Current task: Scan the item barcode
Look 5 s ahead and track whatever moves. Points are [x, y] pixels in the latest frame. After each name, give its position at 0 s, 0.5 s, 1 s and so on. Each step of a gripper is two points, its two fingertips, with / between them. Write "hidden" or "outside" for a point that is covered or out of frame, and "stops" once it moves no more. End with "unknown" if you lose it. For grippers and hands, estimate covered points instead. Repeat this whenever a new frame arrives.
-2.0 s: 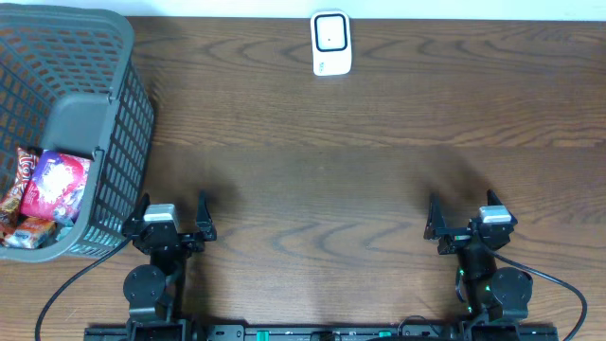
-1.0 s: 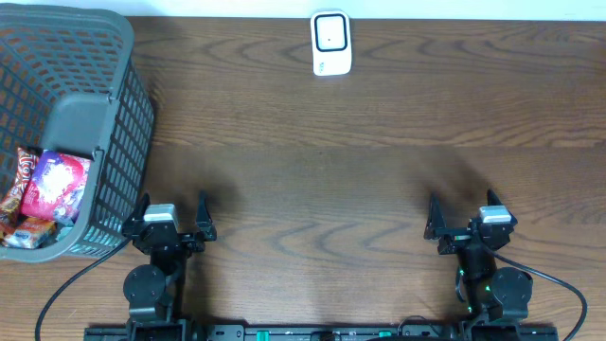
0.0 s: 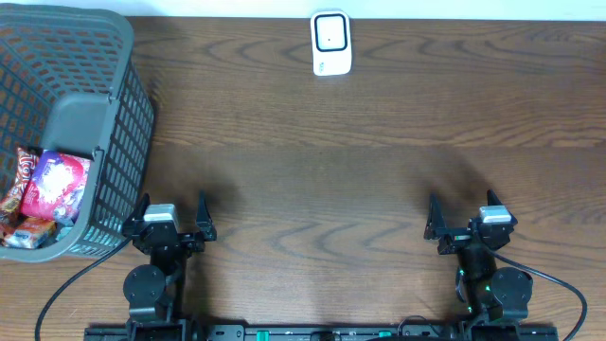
robot's left gripper: [153, 196]/[203, 193] [153, 196]/[203, 193] [154, 195]/[204, 193] [230, 210]/[251, 212] [221, 189]/[242, 218] [138, 86]/[192, 103] outside outside/[5, 112] outside/[40, 104] [31, 179]/[67, 146] [61, 180]/[81, 162]

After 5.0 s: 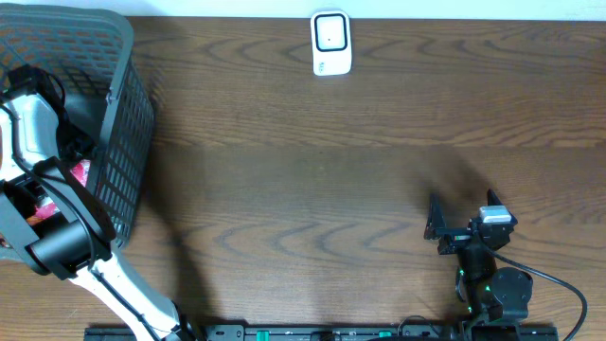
pink and purple packet: [60, 186] [60, 188] [98, 105] [150, 52] [257, 114] [338, 154] [347, 155] stops
small orange packet: [30, 233] [34, 231] hidden hidden hidden [44, 228] hidden [44, 228] stops
robot's left gripper: [61, 180]/[81, 162] [70, 173]/[71, 172] outside [201, 37]/[203, 37] [315, 122]/[317, 122] [314, 128]/[354, 134] [145, 35]/[202, 19] outside/[19, 109] [47, 217]/[76, 177] [74, 244]/[100, 208] [89, 233]/[91, 230]

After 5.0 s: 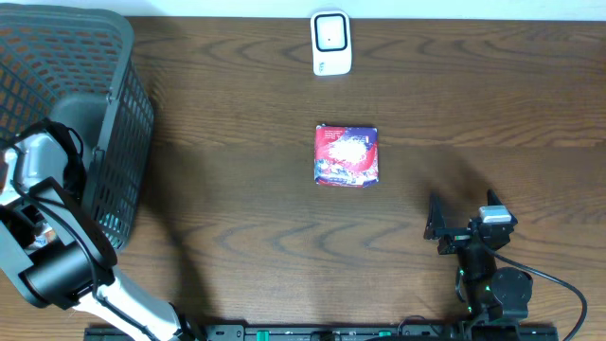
pink and purple packet: [347, 155] [347, 155] [347, 155] [347, 155] [347, 155] [363, 159] [378, 164] stops
teal wrapped packet: hidden [53, 148] [80, 59] [196, 110] [290, 158] [320, 167] [332, 177] stops
robot's left gripper: [89, 233]/[91, 230] [26, 138]/[28, 134] [89, 57]/[92, 55] [254, 113]/[257, 113] [291, 157]/[293, 157] [325, 166]/[331, 166] [307, 109]/[350, 110] [65, 66]/[116, 35] [13, 175]/[50, 133] [33, 221]/[69, 188] [44, 235]/[69, 208]

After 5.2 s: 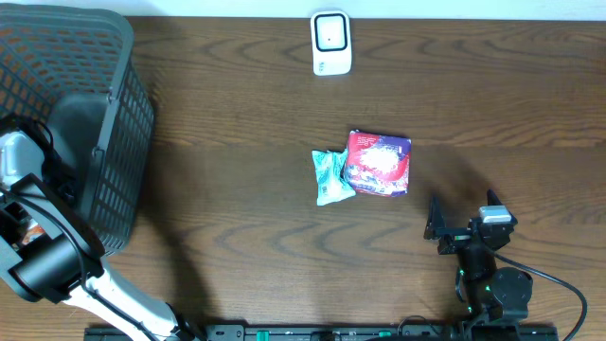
small orange packet: [40, 225] hidden [32, 83] [258, 81] [281, 115] [304, 150] stops
robot's left gripper: [60, 224]/[63, 221] [57, 206]/[58, 205] [29, 72]/[30, 70] [273, 101]/[275, 102] [320, 139]/[322, 139] [303, 128]/[332, 136] [124, 60]/[172, 48] outside/[23, 96] [2, 161]/[52, 153] [20, 175]/[62, 167] [40, 182]/[70, 176]

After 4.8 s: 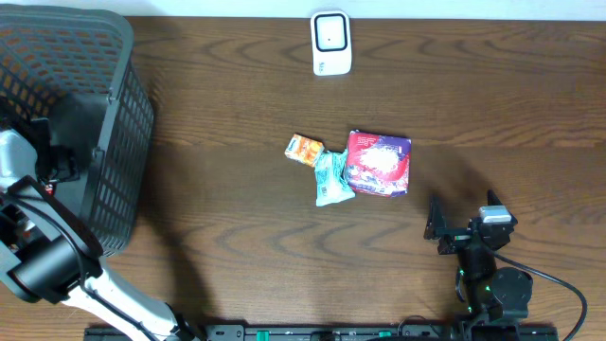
red-brown candy bar: [39, 192] [44, 194] [58, 190] [58, 190] [58, 190] [58, 193] [69, 195] [123, 147] [205, 66] [249, 85] [284, 130]
robot's left gripper: [31, 181]/[71, 174] [57, 182]/[59, 182] [13, 73]/[15, 73] outside/[54, 84] [48, 172]/[94, 172] [45, 181]/[81, 178] [83, 188]/[84, 188] outside [166, 3]/[167, 3] [307, 111]/[309, 111] [307, 134]/[338, 135]

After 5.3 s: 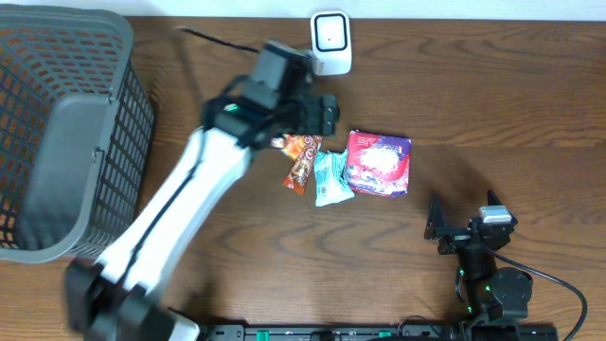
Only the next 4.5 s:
pink and purple packet: [378, 164] [378, 164] [378, 164] [378, 164] [378, 164] [378, 164] [378, 164] [378, 164] [378, 164] [390, 163]
robot's left gripper: [293, 110]/[335, 111] [178, 157]/[231, 146] [151, 183]/[208, 169] stops
robot's right gripper: [433, 195]/[485, 191] [433, 195]/[485, 191] [433, 195]/[485, 191] [407, 206]/[421, 203] [429, 204]/[451, 181] [413, 177]/[458, 179] [396, 156]/[434, 163] [387, 164]/[409, 171] [383, 164]/[406, 172] [398, 173]/[399, 173]

